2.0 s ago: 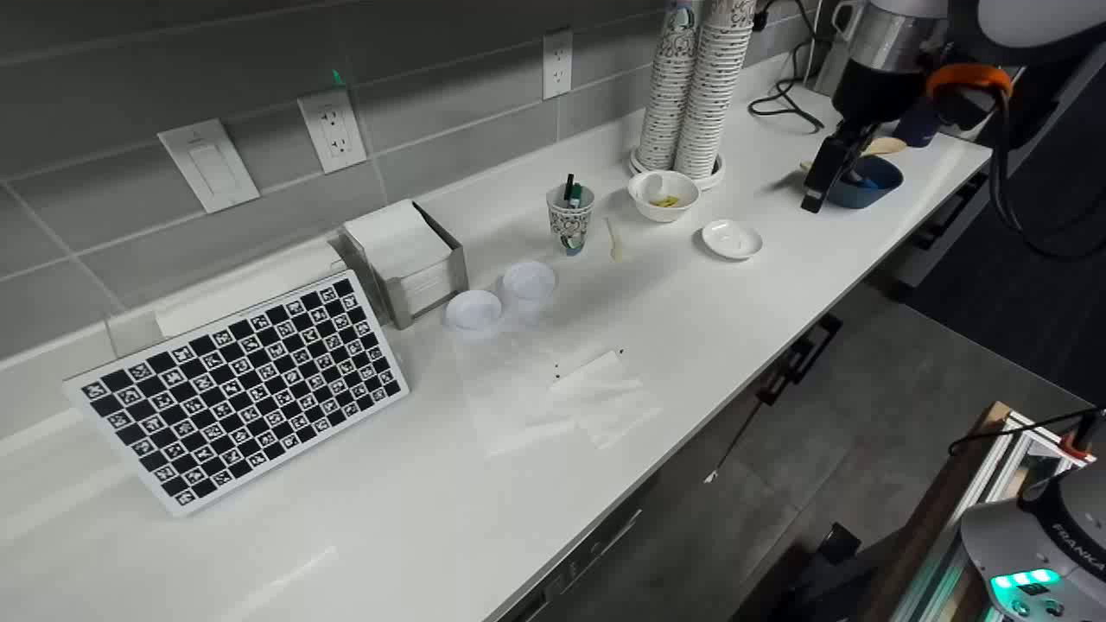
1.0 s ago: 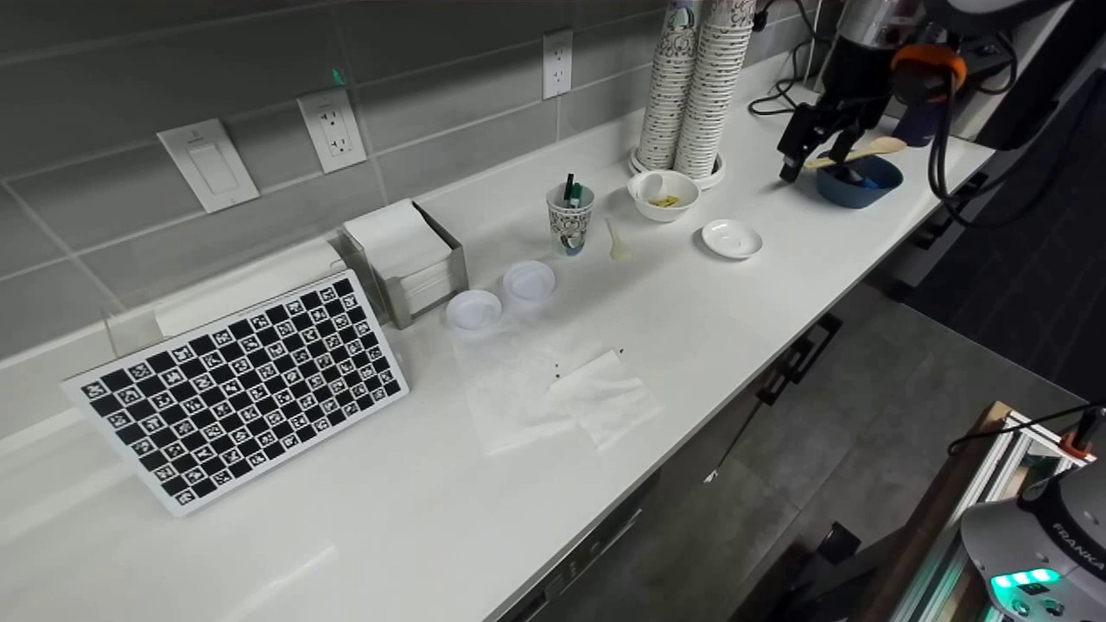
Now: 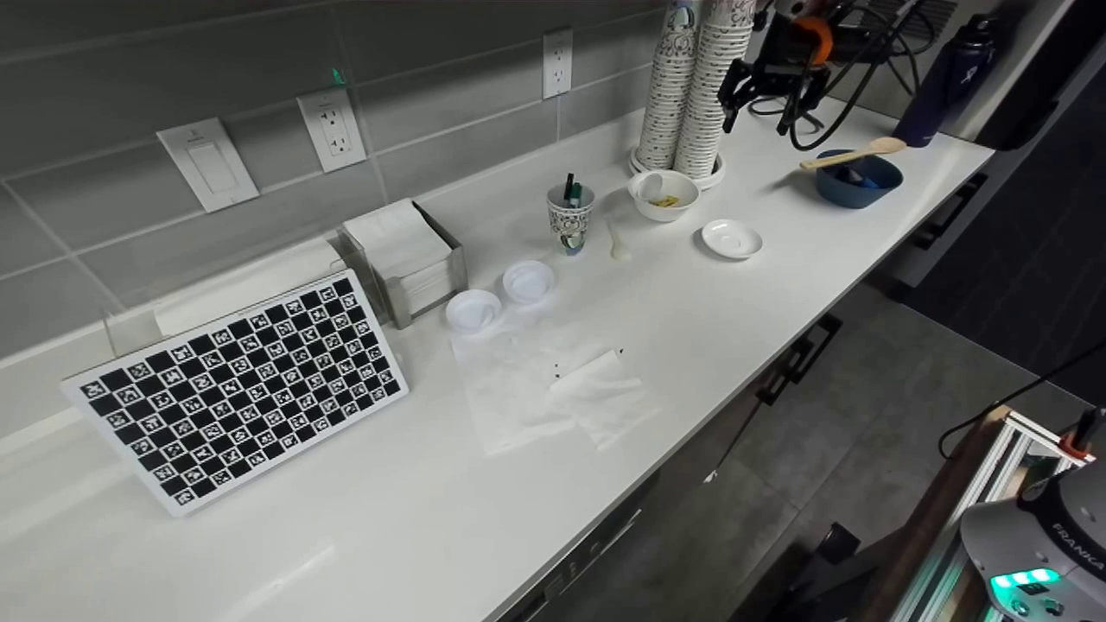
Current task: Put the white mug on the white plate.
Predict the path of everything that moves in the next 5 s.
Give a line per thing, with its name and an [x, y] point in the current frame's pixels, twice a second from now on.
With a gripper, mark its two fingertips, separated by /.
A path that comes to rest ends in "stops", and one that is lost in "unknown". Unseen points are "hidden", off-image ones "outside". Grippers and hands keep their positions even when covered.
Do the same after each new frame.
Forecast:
gripper: [780, 132]/[729, 130] [754, 149]/[704, 149] [723, 160]/[677, 164] [710, 164]/[666, 172] [701, 167]/[659, 173] [691, 181]/[658, 185] [673, 188]/[663, 190] [666, 180]/[662, 180] [662, 169]/[658, 170] [662, 192]/[658, 191] [675, 197]/[672, 194]

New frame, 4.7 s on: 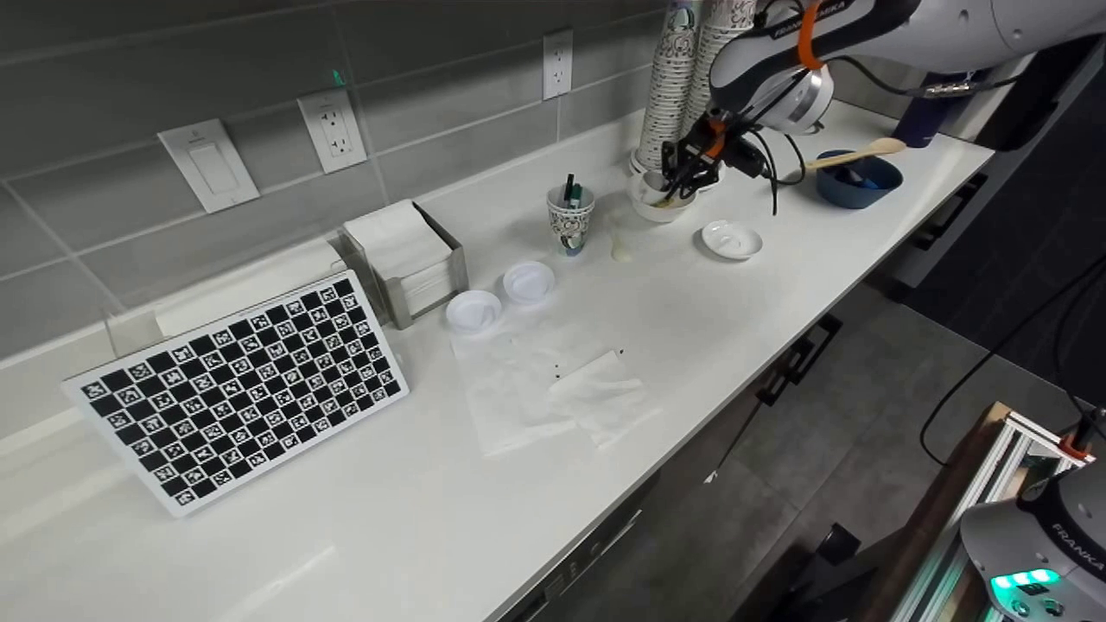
small white mug: [653, 187] [673, 186] [693, 185] [711, 188] [727, 201] [772, 193] [767, 192] [761, 190] [753, 203] [739, 217] [732, 225]
gripper: [667, 197]/[663, 195] [675, 197]/[672, 194] [690, 203]/[686, 200] [723, 198]/[720, 195] [742, 218]/[738, 216] [789, 200]/[785, 198] [784, 189]/[779, 187] [780, 197]/[776, 195] [771, 211]/[767, 210] [757, 221]/[753, 219] [749, 229]/[745, 227]

